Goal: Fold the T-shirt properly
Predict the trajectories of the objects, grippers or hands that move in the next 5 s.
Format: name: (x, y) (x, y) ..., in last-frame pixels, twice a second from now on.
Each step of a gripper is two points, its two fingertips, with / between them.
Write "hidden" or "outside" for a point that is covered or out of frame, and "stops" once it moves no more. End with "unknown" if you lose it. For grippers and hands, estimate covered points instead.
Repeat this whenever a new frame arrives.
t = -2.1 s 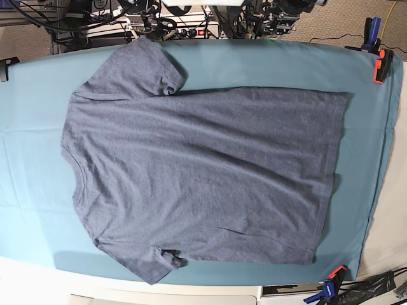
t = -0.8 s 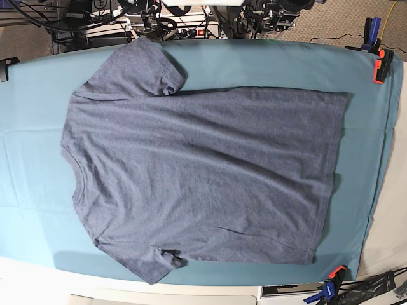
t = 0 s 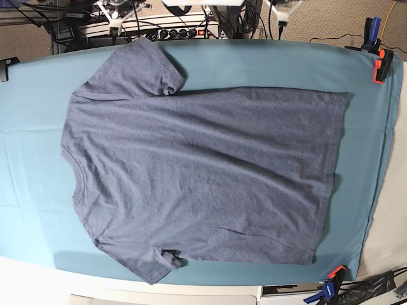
robot's left gripper: (274, 2)/(273, 2) outside outside (311, 8)/(310, 8) (317, 34)/(316, 33) (323, 62)/(322, 61) (315, 65)/(315, 63) (318, 72)/(317, 65) (309, 55)/(308, 47) (317, 75)/(315, 62) (326, 88)/(322, 74)
robot's right gripper: (128, 12)/(128, 12) outside outside (86, 3)/(86, 3) (85, 32)/(85, 33) (73, 68)/(73, 68) (52, 96)/(52, 96) (66, 88)/(66, 89) (74, 79)/(74, 79) (62, 77)/(58, 89) (73, 73)/(71, 82)

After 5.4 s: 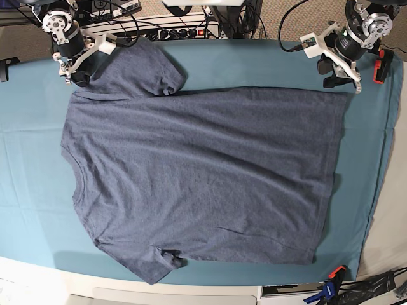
blue-grey T-shirt: (196, 168) (196, 168) (197, 169) (197, 169) (196, 169) (196, 169) (196, 169) (196, 169) (192, 176) (189, 182) (188, 185)
robot's left gripper: (327, 87)/(322, 74) (327, 87)/(322, 74) (327, 87)/(323, 74) (329, 87)/(324, 74) (328, 87)/(324, 74) (347, 93)/(343, 80) (329, 101)/(325, 89) (323, 94)/(323, 93) (332, 109)/(332, 108) (359, 153)/(359, 152) (337, 128)/(334, 121)
robot's right gripper: (81, 75)/(79, 84) (86, 83)/(85, 93) (109, 77)/(108, 86) (115, 80)/(115, 81) (91, 90)/(91, 91) (89, 90)/(89, 91) (89, 90)/(89, 91) (89, 90)/(89, 91) (80, 106)/(80, 107) (50, 130)/(49, 131) (53, 132)/(52, 133)

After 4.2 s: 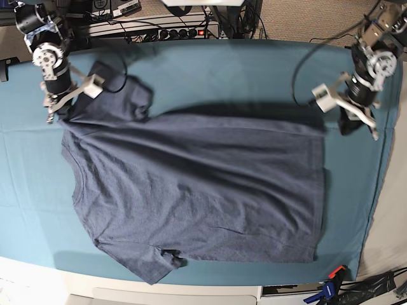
blue-grey T-shirt: (189, 180) (188, 184) (188, 185) (188, 185) (188, 185) (187, 185) (187, 186) (188, 188) (189, 190) (191, 190) (193, 188)
robot's left gripper: (342, 133)/(342, 132) (355, 144)/(354, 143) (331, 132)/(327, 118) (311, 124)/(310, 111) (298, 143)/(298, 129) (284, 143)/(286, 130) (307, 141)/(307, 139) (316, 153)/(316, 151) (336, 156)/(336, 154) (353, 158)/(353, 156) (355, 141)/(355, 139)
robot's right gripper: (61, 118)/(61, 119) (52, 133)/(52, 134) (56, 130)/(55, 131) (56, 130)/(56, 131) (56, 130)/(56, 131) (56, 130)/(56, 131) (56, 130)/(56, 131) (56, 131)/(56, 132) (60, 137)/(59, 138) (63, 133)/(63, 134) (62, 133)/(62, 133)

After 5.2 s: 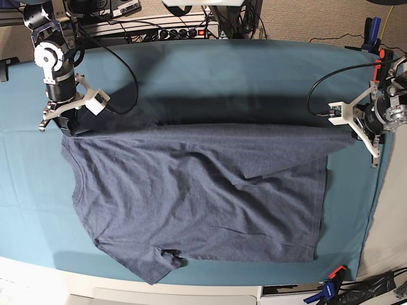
blue-grey T-shirt: (193, 187) (195, 187) (193, 187) (193, 192) (192, 196) (193, 199) stops
robot's left gripper: (355, 138)/(355, 136) (360, 137)/(360, 135) (347, 143)/(346, 141) (339, 149)/(339, 147) (325, 158)/(324, 156) (331, 186)/(331, 185) (323, 196)/(323, 194) (317, 209)/(317, 208) (316, 209)/(316, 207) (324, 219)/(321, 206) (319, 211)/(315, 197)
robot's right gripper: (62, 133)/(62, 133) (62, 133)/(62, 133) (65, 142)/(65, 143) (69, 148)/(68, 149) (71, 169)/(70, 170) (78, 175)/(77, 176) (96, 179)/(95, 180) (96, 187)/(95, 187) (94, 187)/(94, 187) (78, 190)/(71, 197) (51, 192)/(42, 199)

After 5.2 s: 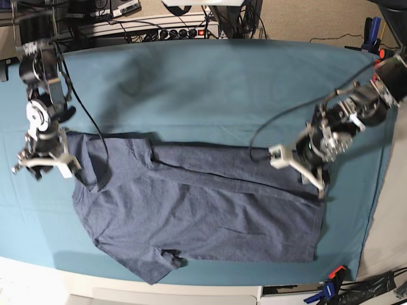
robot's left gripper: (303, 186)/(300, 172) (297, 154)/(295, 140) (292, 154)/(290, 140) (284, 155)/(282, 140) (284, 155)/(282, 140) (285, 155)/(283, 141) (286, 168)/(286, 153) (310, 174)/(310, 160) (327, 166)/(325, 151) (318, 164)/(318, 150) (319, 161)/(319, 160)
robot's right gripper: (40, 170)/(31, 177) (48, 126)/(41, 135) (54, 128)/(47, 139) (62, 129)/(56, 140) (70, 131)/(65, 143) (67, 135)/(63, 143) (64, 138)/(64, 139) (64, 142)/(63, 143) stops

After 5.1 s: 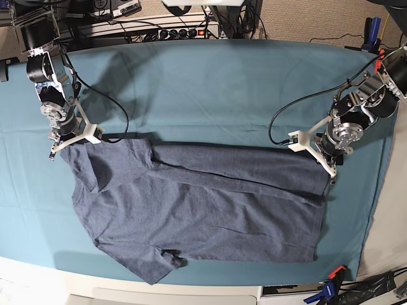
blue-grey T-shirt: (193, 200) (193, 197) (193, 194) (192, 177) (190, 159) (190, 149) (190, 141) (191, 133) stops
robot's left gripper: (320, 163)/(320, 162) (322, 164)/(322, 162) (327, 155)/(327, 154) (325, 125)/(325, 124) (330, 108)/(330, 107) (327, 87)/(327, 86) (329, 75)/(329, 74) (326, 66)/(326, 65) (336, 72)/(336, 71) stops
robot's right gripper: (64, 141)/(63, 142) (62, 143)/(61, 144) (62, 133)/(62, 134) (52, 115)/(52, 116) (39, 101)/(39, 102) (43, 84)/(42, 85) (46, 69)/(46, 70) (46, 66)/(45, 66) stops

